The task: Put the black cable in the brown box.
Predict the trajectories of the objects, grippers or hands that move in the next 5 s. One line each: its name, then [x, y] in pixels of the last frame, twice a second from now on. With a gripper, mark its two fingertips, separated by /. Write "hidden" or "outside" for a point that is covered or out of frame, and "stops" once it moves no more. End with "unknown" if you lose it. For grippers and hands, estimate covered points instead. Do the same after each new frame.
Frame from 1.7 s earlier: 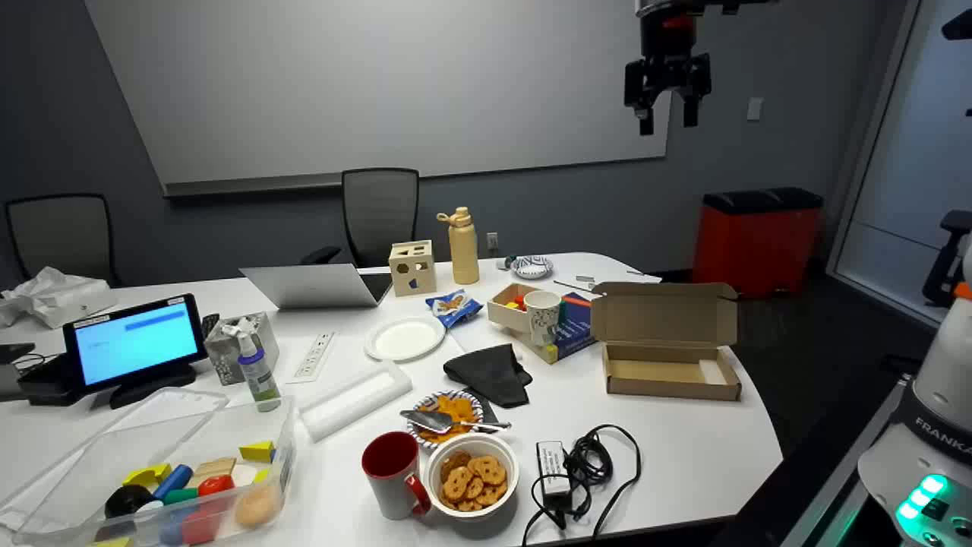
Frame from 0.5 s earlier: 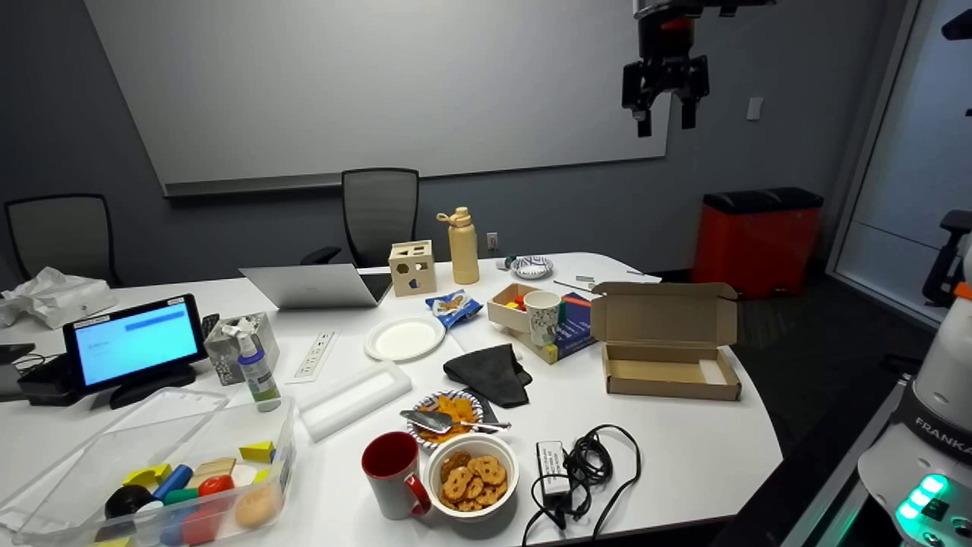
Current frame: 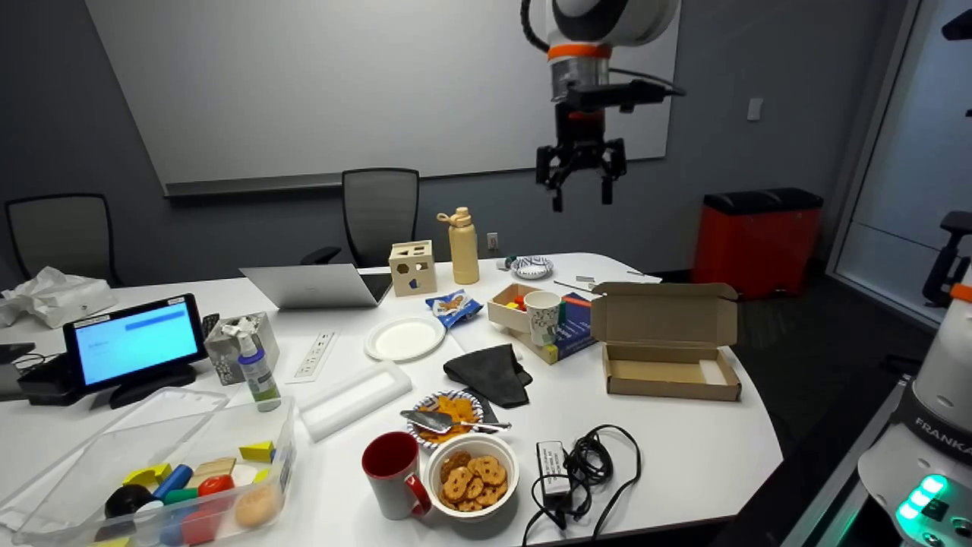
gripper: [606, 204]/[561, 212] [558, 289]/[507, 296] [572, 336]/[519, 340] [577, 340]/[524, 343] [578, 343]/[525, 346] [592, 369]/[538, 375] [614, 405]/[561, 411] [608, 420]/[557, 424] [579, 428]/[531, 432] [572, 455]/[523, 461] [578, 466]/[529, 475]

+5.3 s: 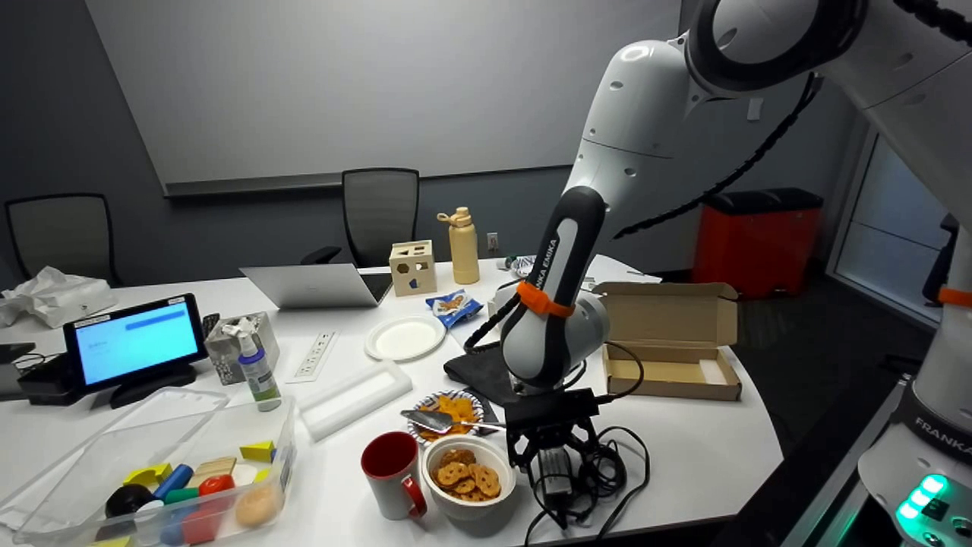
black cable with power adapter: [580, 479] [576, 477] [576, 476] [591, 468] [613, 459] [651, 432] [662, 371] [686, 299] [746, 251] [752, 251] [758, 254]
gripper: [584, 472]/[535, 482] [575, 474]/[541, 480] [571, 472]/[543, 477] [587, 465]/[559, 471] [621, 421]/[590, 427] [683, 387]/[649, 387] [685, 318]/[656, 313] [728, 253]/[701, 247] [800, 204]/[770, 197] stops

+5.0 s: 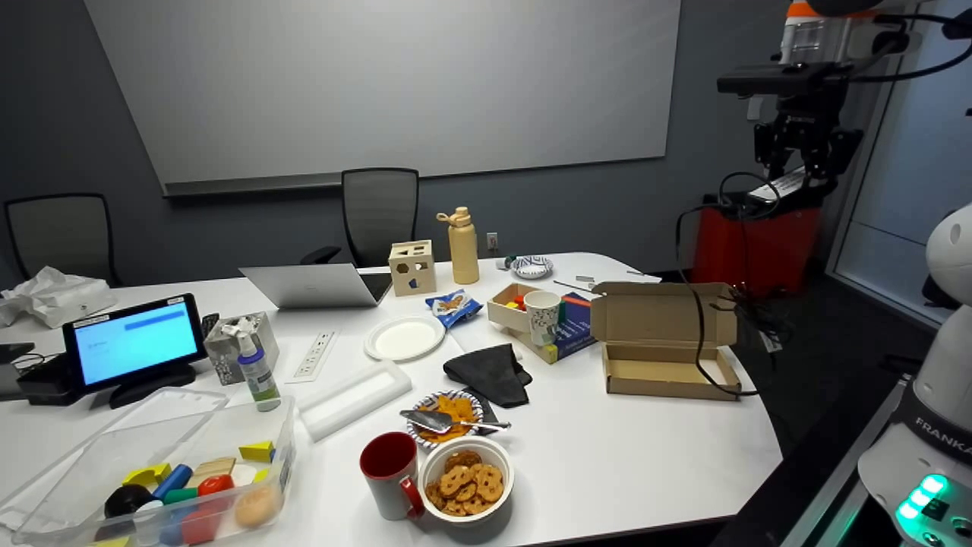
black cable with power adapter: [758, 254] [732, 255] [709, 275] [693, 293] [690, 304] [690, 318] [690, 333] [687, 344] [682, 351] [677, 358] [669, 365]
gripper: [804, 201]/[775, 194] [783, 205]/[759, 195] [751, 230]/[733, 220] [736, 257]/[721, 247] [738, 252]/[725, 240] [736, 261]/[723, 249] [729, 285]/[716, 273] [725, 313]/[713, 301] [725, 333]/[714, 320] [700, 339]/[693, 327] [670, 344]/[663, 330]

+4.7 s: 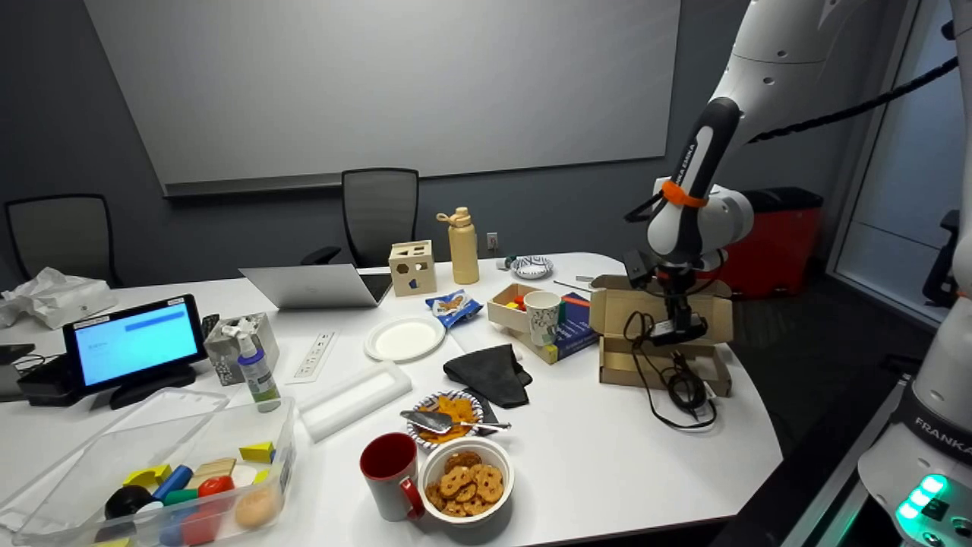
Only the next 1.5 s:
gripper: [680, 339]/[674, 327] [672, 344]/[664, 324] [675, 331]/[666, 310] [677, 323]/[666, 302]

